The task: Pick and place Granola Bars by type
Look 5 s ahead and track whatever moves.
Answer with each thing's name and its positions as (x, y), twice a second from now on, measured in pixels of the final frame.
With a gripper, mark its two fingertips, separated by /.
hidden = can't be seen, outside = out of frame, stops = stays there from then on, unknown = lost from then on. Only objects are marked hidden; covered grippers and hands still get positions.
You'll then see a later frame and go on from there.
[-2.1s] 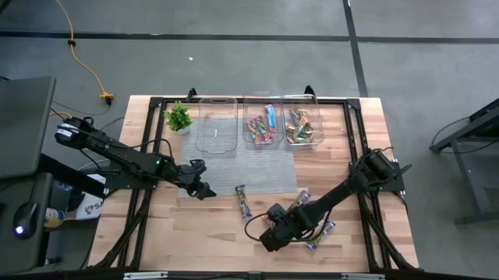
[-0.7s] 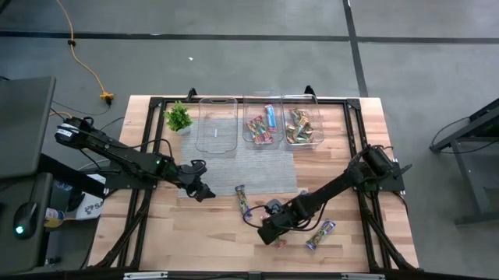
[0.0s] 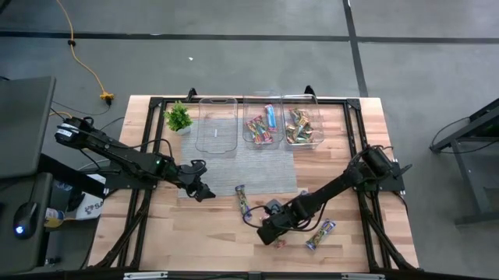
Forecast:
red and light blue granola bar: (273, 230) (254, 219) (257, 185) (259, 150) (262, 115) (255, 133) stops
robot's right gripper: (269, 232)/(273, 230) (251, 225)/(254, 223) (240, 163)/(242, 161) (260, 115)/(263, 114) (259, 117)/(262, 116) (254, 118)/(259, 114) (263, 154)/(263, 145) (315, 204)/(312, 192) (328, 231)/(322, 221) (325, 243)/(317, 234) (324, 239)/(317, 231)

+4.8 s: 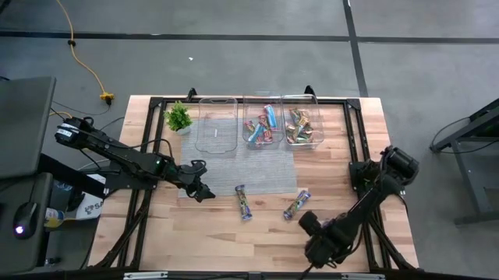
dark blue granola bar: hidden hidden hidden (257, 222) (228, 143) (221, 127) (221, 131) (217, 139) stops
robot's right gripper: (320, 242)/(312, 234) (324, 242)/(317, 233) (320, 239)/(318, 235) (276, 226)/(275, 224) (218, 145)/(218, 142) (206, 128)/(207, 127) (217, 134)/(219, 130) (215, 131)/(216, 124) (253, 175)/(255, 165) (244, 203)/(251, 196) (240, 199)/(251, 191)

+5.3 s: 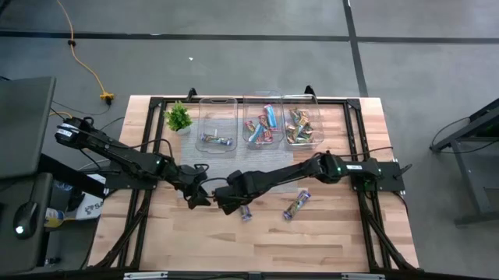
dark blue granola bar: (243, 202) (243, 202) (243, 202) (242, 202) (239, 201) hidden (231, 111) (227, 118) (221, 126) (216, 135) (214, 149)
robot's left gripper: (208, 197)/(211, 205) (206, 196)/(209, 205) (201, 198)/(203, 207) (201, 198)/(203, 207) (201, 197)/(204, 206) (206, 198)/(208, 207) (217, 198)/(217, 206) (220, 199)/(220, 204) (221, 202)/(219, 207) stops
robot's right gripper: (237, 201)/(249, 193) (236, 208)/(247, 201) (237, 209)/(247, 204) (240, 207)/(246, 204) (231, 203)/(235, 201) (224, 162)/(227, 159) (228, 123)/(229, 119) (228, 127)/(228, 123) (222, 136)/(222, 133) (218, 135)/(218, 131) (221, 135)/(222, 127)

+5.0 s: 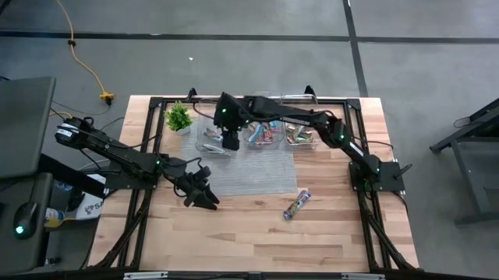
robot's left gripper: (220, 204)/(217, 209) (216, 206)/(214, 213) (212, 203)/(212, 211) (212, 203)/(212, 211) (211, 202)/(211, 210) (209, 203)/(210, 211) (208, 204)/(208, 213) (207, 205)/(207, 213) (208, 203)/(208, 212) stops
robot's right gripper: (221, 135)/(222, 127) (264, 161)/(264, 153) (281, 199)/(287, 193) (291, 210)/(300, 209) (291, 203)/(300, 203) (285, 197)/(293, 197) (289, 203)/(290, 194) (297, 211)/(293, 203) (300, 211)/(296, 204) (298, 210)/(295, 202) (279, 202)/(279, 202)

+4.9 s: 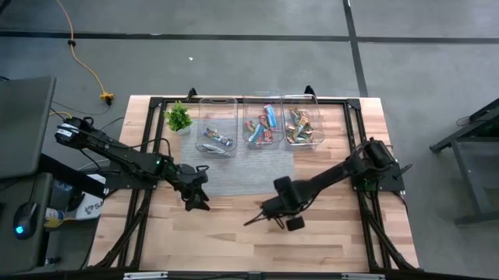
dark blue granola bar: hidden (225, 109) (222, 116) (219, 126) (217, 134) stops
robot's left gripper: (209, 202)/(210, 210) (210, 200)/(211, 208) (212, 199)/(214, 207) (211, 201)/(213, 208) (211, 201)/(213, 208) (209, 200)/(211, 208) (206, 170)/(205, 178) (190, 157)/(190, 165) (195, 157)/(194, 167) (200, 155)/(198, 164) (198, 157)/(199, 166)
robot's right gripper: (287, 207)/(286, 206) (234, 151)/(234, 149) (210, 119)/(210, 118) (213, 123)/(213, 121) (213, 122)/(215, 115) (238, 124)/(239, 118) (271, 120)/(271, 120) (310, 123)/(310, 123) (329, 125)/(329, 125) (326, 135)/(326, 135) (319, 148)/(319, 148)

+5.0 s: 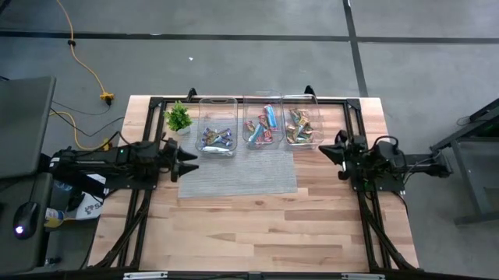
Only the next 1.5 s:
robot's right gripper: (319, 148)/(319, 148) (317, 152)/(317, 152) (314, 162)/(314, 162) (313, 159)/(313, 159)

